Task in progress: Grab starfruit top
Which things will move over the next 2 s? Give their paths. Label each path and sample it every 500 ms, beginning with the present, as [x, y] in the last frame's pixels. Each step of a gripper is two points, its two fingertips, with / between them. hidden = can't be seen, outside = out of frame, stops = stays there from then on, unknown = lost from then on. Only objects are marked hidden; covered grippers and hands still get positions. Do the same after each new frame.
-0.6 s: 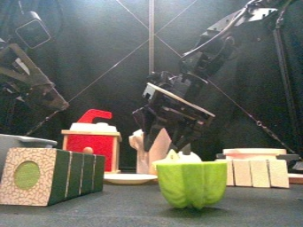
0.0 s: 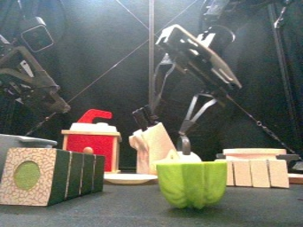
right gripper: [153, 116]/[181, 136] [165, 125]/[201, 145] [162, 142]/[199, 155] [158, 159]/[196, 166] [156, 170]/[195, 172]

